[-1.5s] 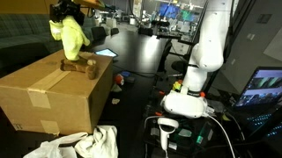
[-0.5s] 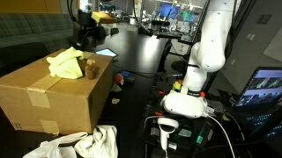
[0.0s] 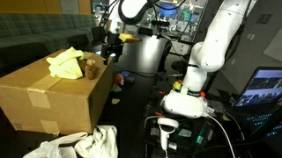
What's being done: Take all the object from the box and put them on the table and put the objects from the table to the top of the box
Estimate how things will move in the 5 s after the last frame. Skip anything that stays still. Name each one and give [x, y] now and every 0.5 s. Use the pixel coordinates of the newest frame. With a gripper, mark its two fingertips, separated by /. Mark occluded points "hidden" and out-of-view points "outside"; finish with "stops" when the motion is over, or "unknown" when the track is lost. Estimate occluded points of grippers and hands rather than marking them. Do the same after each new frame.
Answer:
gripper: [115, 62]/[106, 65] [130, 71]/[122, 72] [131, 76]/[125, 78] [131, 85]/[125, 89] [125, 94]/[116, 98] [123, 100]/[114, 105] [125, 102]/[117, 108] [123, 101]/[115, 108] [120, 96]/[113, 104] [117, 99]/[111, 107] [117, 100]/[111, 107]

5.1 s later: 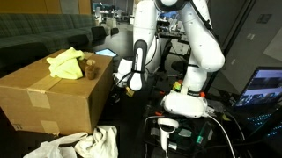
small beige toy: [115, 101] [115, 101] [115, 101] [116, 101] [123, 101] [127, 93] [125, 79] [119, 62] [106, 48] [94, 48] [89, 62]
gripper: [117, 99]/[112, 107] [116, 100]/[113, 104] [114, 104]/[114, 105] [116, 104]/[116, 106] [124, 104]/[124, 105] [129, 96]/[128, 97] [126, 80]/[126, 81] [123, 64]/[122, 65] [110, 53]/[108, 53] [96, 53]/[94, 54] [94, 51]/[87, 53]

